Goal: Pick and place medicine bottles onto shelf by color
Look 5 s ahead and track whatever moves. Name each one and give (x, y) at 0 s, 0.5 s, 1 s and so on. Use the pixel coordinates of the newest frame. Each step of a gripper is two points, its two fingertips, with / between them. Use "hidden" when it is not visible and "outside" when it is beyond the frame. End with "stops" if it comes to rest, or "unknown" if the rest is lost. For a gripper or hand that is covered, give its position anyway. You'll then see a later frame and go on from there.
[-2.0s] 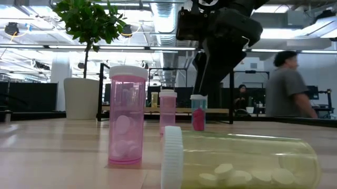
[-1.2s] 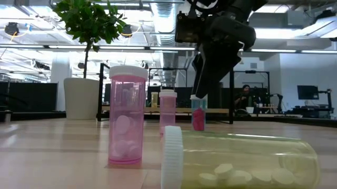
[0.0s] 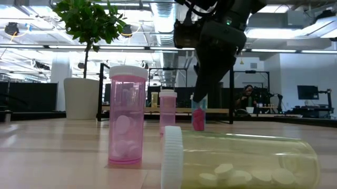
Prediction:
blue bottle with pink pills: (199, 113) (199, 113) (196, 108) (188, 94) (181, 84) (185, 86) (183, 87) (182, 91) (183, 93) (182, 93) (185, 99)
robot's left gripper: outside outside outside outside outside outside (128, 2)/outside stops
robot's right gripper: (192, 99)/(192, 102) (193, 99)/(193, 102) (191, 95)/(191, 98) (183, 81)/(183, 83) (176, 75)/(180, 77) (181, 79)/(185, 81) (180, 78)/(182, 78) (180, 88)/(183, 88) (180, 87)/(183, 87) (179, 88)/(183, 89) (177, 90)/(182, 90)

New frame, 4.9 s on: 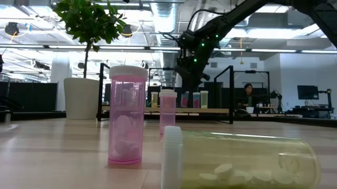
robot's left gripper: (130, 3)/outside (130, 3)/outside (130, 3)/outside (130, 3)/outside (130, 3)/outside (130, 3)/outside (130, 3)/outside (129, 2)/outside (118, 1)/outside outside outside
robot's right gripper: (179, 92)/(184, 93) (180, 93)/(184, 93) (179, 93)/(183, 93) (179, 93)/(181, 93) (176, 96)/(179, 95) (178, 96)/(181, 95) (175, 83)/(179, 83) (183, 60)/(187, 63) (200, 47)/(202, 52) (218, 30)/(210, 38) (262, 0)/(247, 15)

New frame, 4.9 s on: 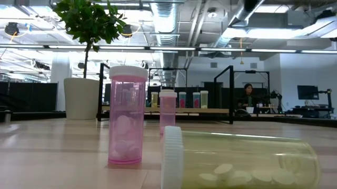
pink pill bottle: (168, 113) (168, 113) (168, 113) (168, 113) (168, 113) (168, 113) (168, 113) (180, 78) (186, 77) (185, 85) (184, 89)
robot's left gripper: outside outside outside outside outside outside outside outside (110, 1)/outside (114, 10)/(119, 6) (121, 15)/(128, 11)
robot's right gripper: (260, 1)/(242, 16) outside/(216, 15) (189, 26)/(181, 44) (164, 65)/(161, 74) (164, 90)/(162, 97) (163, 106)/(163, 111) (162, 106)/(163, 109) (173, 73)/(174, 78) (180, 73)/(185, 76) (180, 82)/(185, 84) (179, 87)/(184, 88)

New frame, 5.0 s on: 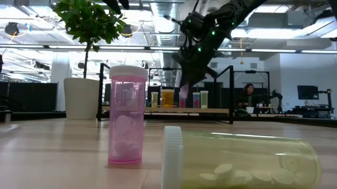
pink pill bottle: (184, 89) (184, 93) (184, 98) stops
robot's left gripper: (121, 15)/(128, 11) (123, 15)/(130, 11) (124, 14)/(130, 10) (124, 14)/(130, 10) (124, 14)/(130, 10) (124, 14)/(130, 10) (124, 14)/(130, 10) (123, 13)/(128, 8) outside outside outside
robot's right gripper: (179, 87)/(184, 88) (179, 89)/(184, 90) (177, 94)/(182, 95) (179, 98)/(185, 98) (181, 98)/(186, 99) (180, 97)/(188, 98) (176, 71)/(184, 73) (198, 49)/(203, 52) (238, 27)/(239, 32) outside outside

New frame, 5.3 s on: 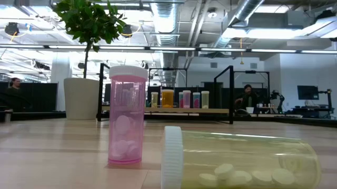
pink pill bottle: (127, 114) (127, 114) (127, 114) (127, 114) (127, 114) (127, 114) (127, 114) (127, 114) (126, 114) (126, 115) (141, 102)
robot's left gripper: outside (152, 24)/outside (144, 41)/(128, 19) (147, 45)/(134, 24) (152, 44)/(143, 26) (159, 39)/(152, 20) (159, 55)/(148, 39) (148, 71)/(138, 63) (131, 84)/(112, 77) (130, 86)/(117, 84) (139, 88)/(133, 87)

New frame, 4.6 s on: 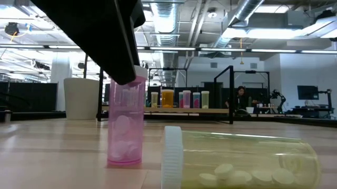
pink pill bottle: (126, 115) (144, 98) (163, 85) (180, 81) (175, 86) (166, 89) (158, 82) (156, 79) (159, 79) (159, 88) (156, 93)
robot's left gripper: (131, 86)/(120, 84) (144, 89)/(140, 88) (167, 68)/(171, 67) (179, 71)/(184, 70) (175, 79)/(178, 79) (167, 83)/(171, 83) (158, 76)/(162, 76) (157, 66)/(161, 64) (156, 74)/(161, 72) (157, 83)/(160, 83) (154, 86)/(158, 85)
robot's right gripper: outside outside outside (328, 3)/(308, 14) (280, 35)/(279, 39) (268, 59)/(269, 58) (262, 62)/(264, 61) (246, 67)/(250, 67) (244, 81)/(247, 79) (236, 64)/(241, 64) (234, 51)/(239, 53)

